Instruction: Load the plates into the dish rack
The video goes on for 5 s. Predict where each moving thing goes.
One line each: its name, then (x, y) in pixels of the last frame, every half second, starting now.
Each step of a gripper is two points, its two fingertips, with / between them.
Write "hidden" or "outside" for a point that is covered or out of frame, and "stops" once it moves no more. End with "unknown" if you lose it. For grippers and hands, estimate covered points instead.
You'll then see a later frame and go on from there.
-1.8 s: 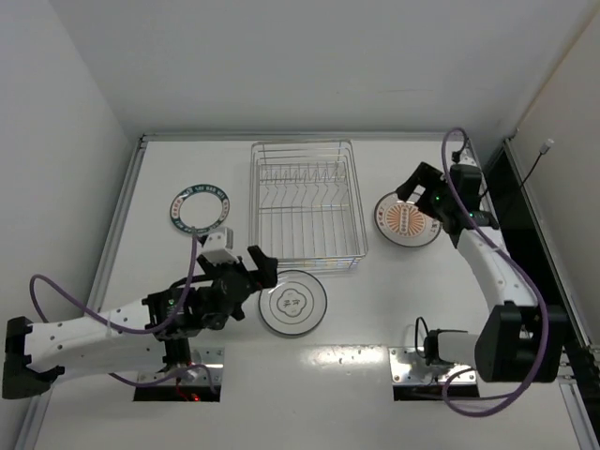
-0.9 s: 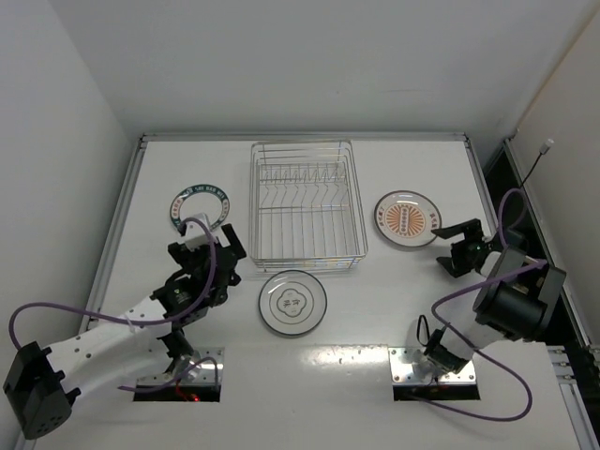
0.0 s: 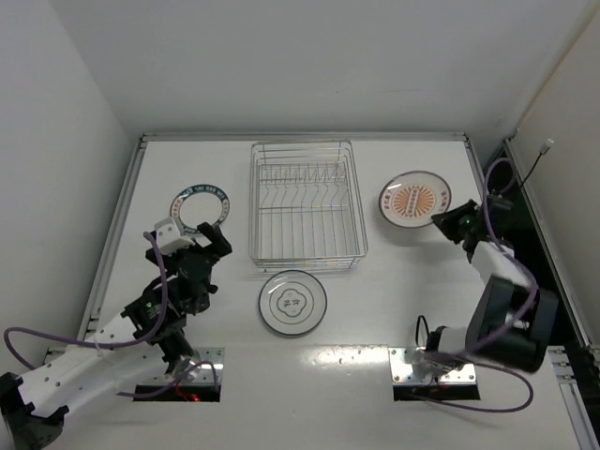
orange sunburst plate: (414, 199) hidden hidden hidden (340, 172) stops
green-rimmed plate: (200, 208) (200, 208) (200, 208) (200, 208) (200, 208) (200, 208) (200, 208) (200, 208) (200, 208) (193, 209) (187, 211)
robot's left gripper: (185, 241)/(217, 226) (182, 239)/(215, 224) (179, 241)/(213, 226) (179, 243)/(213, 228) (173, 247)/(207, 232) (176, 205)/(216, 192) (164, 164)/(192, 147) (213, 184)/(241, 178) (212, 208)/(237, 205) (215, 209)/(222, 208) (204, 214)/(205, 214)
robot's right gripper: (433, 217)/(433, 217) (403, 157)/(403, 157) (381, 168)/(381, 168) (355, 171)/(355, 171) (351, 172)/(374, 176) (401, 224)/(431, 235) (405, 232)/(432, 246) (399, 230)/(426, 244) stops

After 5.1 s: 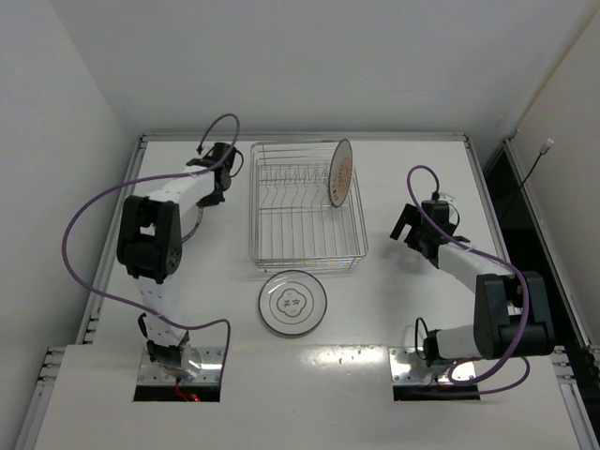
green-rimmed plate: (187, 212) (206, 161) (281, 150) (326, 153) (326, 174) (331, 177) stops
robot's left gripper: (203, 204)/(204, 204) (218, 143)/(218, 143) (314, 108)/(314, 108) (324, 136)/(324, 136) (326, 163)/(326, 163) (312, 142)/(337, 139) (202, 206)/(236, 200) (189, 223)/(224, 215) stops
robot's right gripper: (397, 232)/(424, 245) (397, 232)/(424, 245) (397, 232)/(424, 244) (397, 232)/(424, 244) (397, 232)/(424, 244) (396, 232)/(423, 244) (390, 251)/(410, 269) (332, 299)/(350, 318) (304, 301)/(318, 320) (317, 309)/(317, 309) (315, 318)/(315, 318)

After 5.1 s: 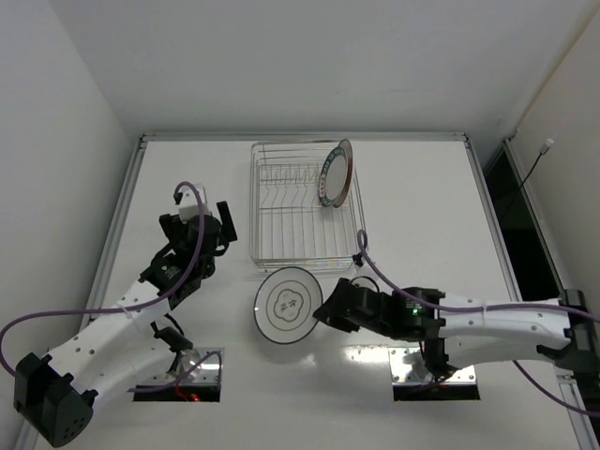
white plate with thin black rim: (288, 305) (345, 167) (335, 145) (321, 160) (318, 164) hidden hidden hidden hidden hidden (318, 175)
robot's right gripper: (315, 313)/(315, 313) (368, 172)/(368, 172) (349, 149)/(349, 149) (344, 156)/(344, 156) (347, 153)/(347, 153) (327, 164)/(327, 164) (341, 146)/(341, 146) (338, 158)/(338, 158) (345, 161)/(345, 161) (337, 162)/(337, 162) (332, 169)/(364, 164)

